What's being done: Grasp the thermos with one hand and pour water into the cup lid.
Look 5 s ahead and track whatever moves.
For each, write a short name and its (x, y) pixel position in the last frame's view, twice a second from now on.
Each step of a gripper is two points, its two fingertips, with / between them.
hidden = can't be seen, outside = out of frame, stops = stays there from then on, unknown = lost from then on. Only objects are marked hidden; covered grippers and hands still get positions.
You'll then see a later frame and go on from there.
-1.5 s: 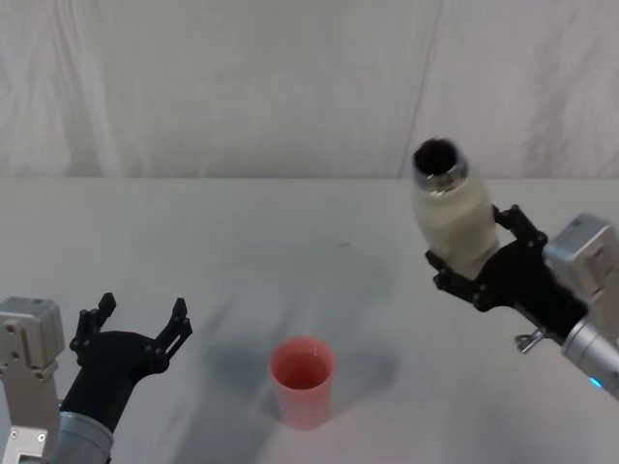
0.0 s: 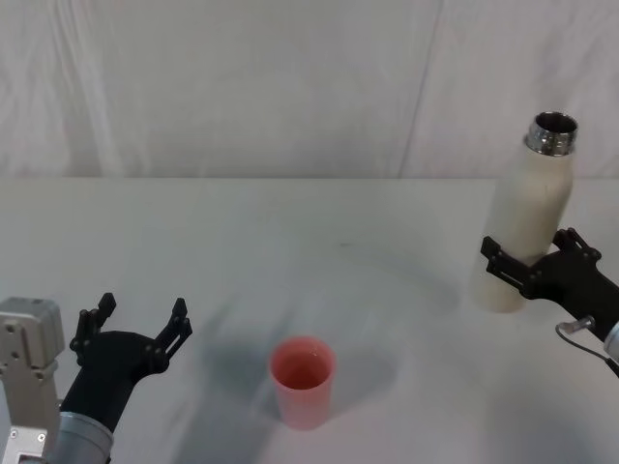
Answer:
cream thermos with steel neck: (525, 215) (505, 211) (491, 211) (483, 214) (477, 219) (472, 224) stops
robot's right gripper: (477, 236)/(528, 220) (463, 233)/(513, 217) (449, 227)/(496, 213) (442, 233)/(488, 219) (434, 238)/(479, 223) (432, 242)/(478, 226) stops

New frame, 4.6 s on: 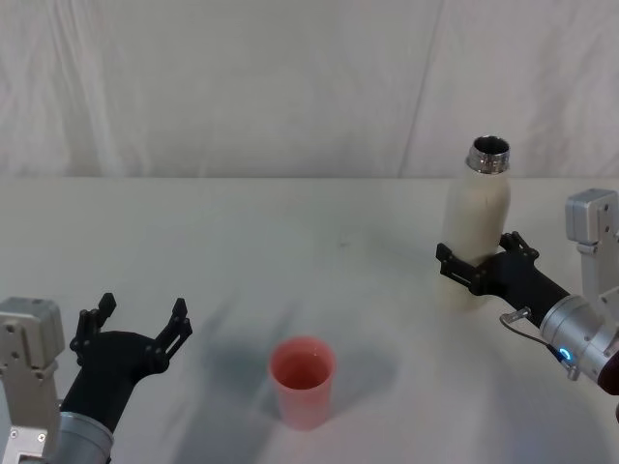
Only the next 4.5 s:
robot's right gripper: (432, 244)/(479, 227) (432, 244)/(479, 228) (434, 248)/(481, 232) (444, 251)/(491, 234) (452, 259)/(500, 240) (468, 271)/(517, 253) (483, 269)/(539, 250) (502, 286)/(563, 267) (497, 296)/(558, 277) (497, 296)/(558, 276)

